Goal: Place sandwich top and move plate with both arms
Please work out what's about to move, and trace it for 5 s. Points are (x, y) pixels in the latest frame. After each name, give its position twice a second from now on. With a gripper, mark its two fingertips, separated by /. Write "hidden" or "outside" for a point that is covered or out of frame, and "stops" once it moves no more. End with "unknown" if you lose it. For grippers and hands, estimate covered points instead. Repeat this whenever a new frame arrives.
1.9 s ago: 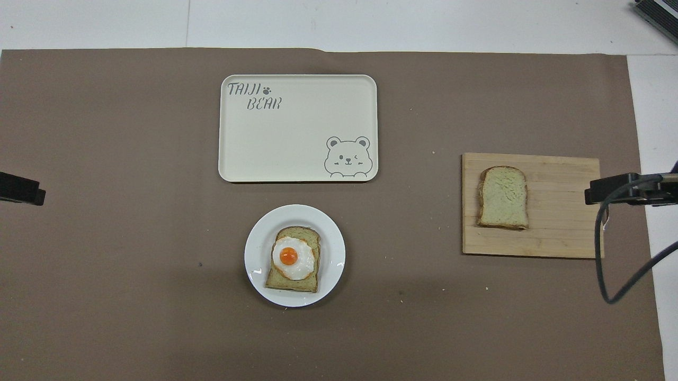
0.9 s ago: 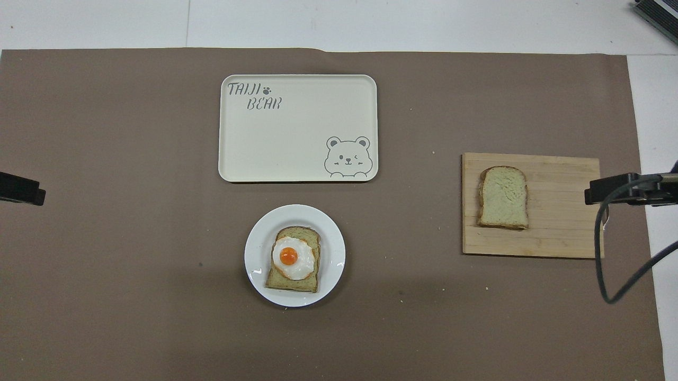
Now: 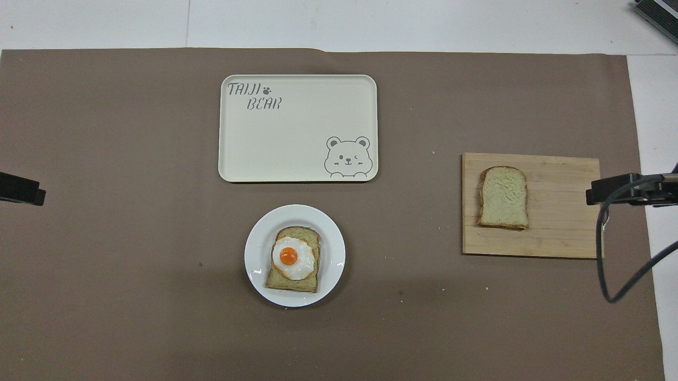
robot's right gripper: (655, 199)/(592, 197) (662, 200)/(600, 198) (661, 202)/(599, 202) (664, 203)/(604, 205) (658, 193)/(603, 195) (610, 165)/(564, 165) (569, 163)/(530, 160) (551, 178)/(518, 177) (543, 183)/(512, 182) (532, 182)/(501, 180) (532, 182)/(502, 180)

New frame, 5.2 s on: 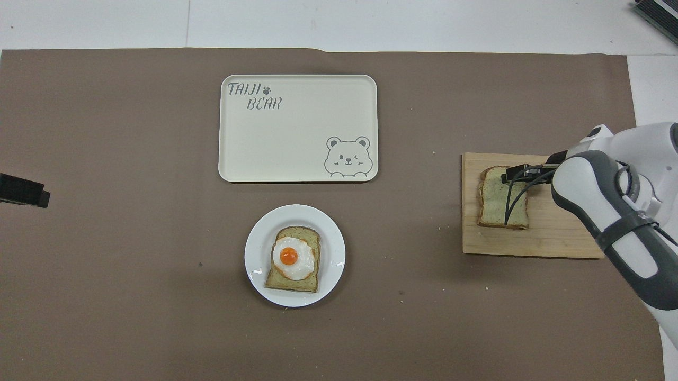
plain bread slice: (503, 198) (504, 197) (502, 197) (487, 200) (450, 212) (386, 240) (337, 263) (306, 270) (289, 268) stops
robot's left gripper: (40, 199)/outside (36, 199)/outside (43, 199)/outside (45, 201)/outside (47, 202)/outside (50, 205)/outside (53, 208)/outside stops
robot's right gripper: (529, 180)/(504, 178) (519, 177)/(512, 177) (517, 176)/(513, 176) (508, 173)/(505, 173) (466, 187)/(462, 187) (404, 211)/(400, 211) (355, 238)/(350, 238) (318, 253)/(313, 253) (308, 243)/(304, 243) stops

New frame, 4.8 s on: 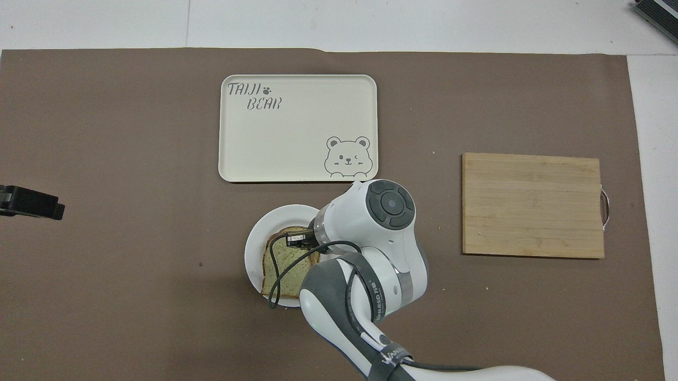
plain bread slice: (288, 265) (287, 264) (287, 264) (287, 264) (287, 264) (287, 264) (287, 264) (288, 264) (292, 265) (297, 265) (302, 267)
robot's left gripper: (55, 212)/outside (58, 212)/outside (90, 219)/(35, 214) (160, 222)/(117, 219) (209, 234)/(170, 229) (239, 245)/(206, 239) (262, 252)/(240, 248) (261, 254)/(243, 251) (267, 263)/(252, 261) (272, 266)/(262, 265) (273, 265)/(266, 264)
robot's right gripper: (307, 244)/(303, 244) (317, 242)/(296, 244) (334, 236)/(294, 243) (380, 214)/(337, 220) (430, 192)/(386, 194) (512, 184)/(463, 181) (547, 173)/(492, 172) (601, 169)/(540, 163) (658, 176)/(593, 166) outside/(632, 174) outside/(636, 187)

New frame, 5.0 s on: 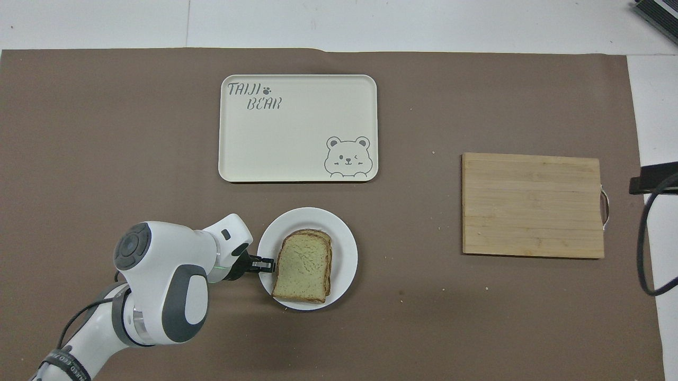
plain bread slice: (302, 267) (296, 266) (291, 258) (287, 248) (277, 233) (271, 190) (279, 152) (295, 132) stops
white round plate: (307, 258) (301, 258) (294, 251) (290, 242) (281, 228) (275, 184) (282, 148) (297, 129) stops
bread slice with fried egg: (305, 262) (299, 262) (292, 256) (288, 247) (279, 234) (274, 192) (281, 154) (296, 134) stops
robot's left gripper: (273, 265)/(265, 264) (265, 265)/(261, 265) (256, 254)/(253, 255) (253, 244)/(251, 245) (242, 232)/(240, 233) (235, 191)/(234, 191) (243, 152)/(242, 153) (262, 136)/(260, 138) (257, 134)/(251, 138) (235, 120)/(215, 129) (200, 126)/(170, 131)
robot's right gripper: outside/(636, 186) outside/(629, 201) outside/(629, 209) outside/(630, 210) outside/(623, 211) outside/(624, 205) outside/(628, 204) outside/(627, 204) outside/(630, 204) outside/(635, 204) outside/(636, 204)

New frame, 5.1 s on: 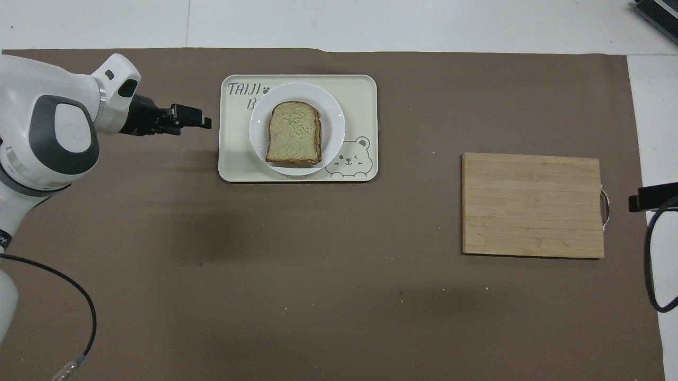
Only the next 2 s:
robot's left gripper: (188, 129)/(155, 133) (129, 143)/(81, 145) (75, 172)/(15, 174) (62, 183)/outside (62, 183)/outside
robot's right gripper: outside/(638, 204) outside/(646, 204) outside/(658, 200) outside/(660, 196) outside/(656, 194)

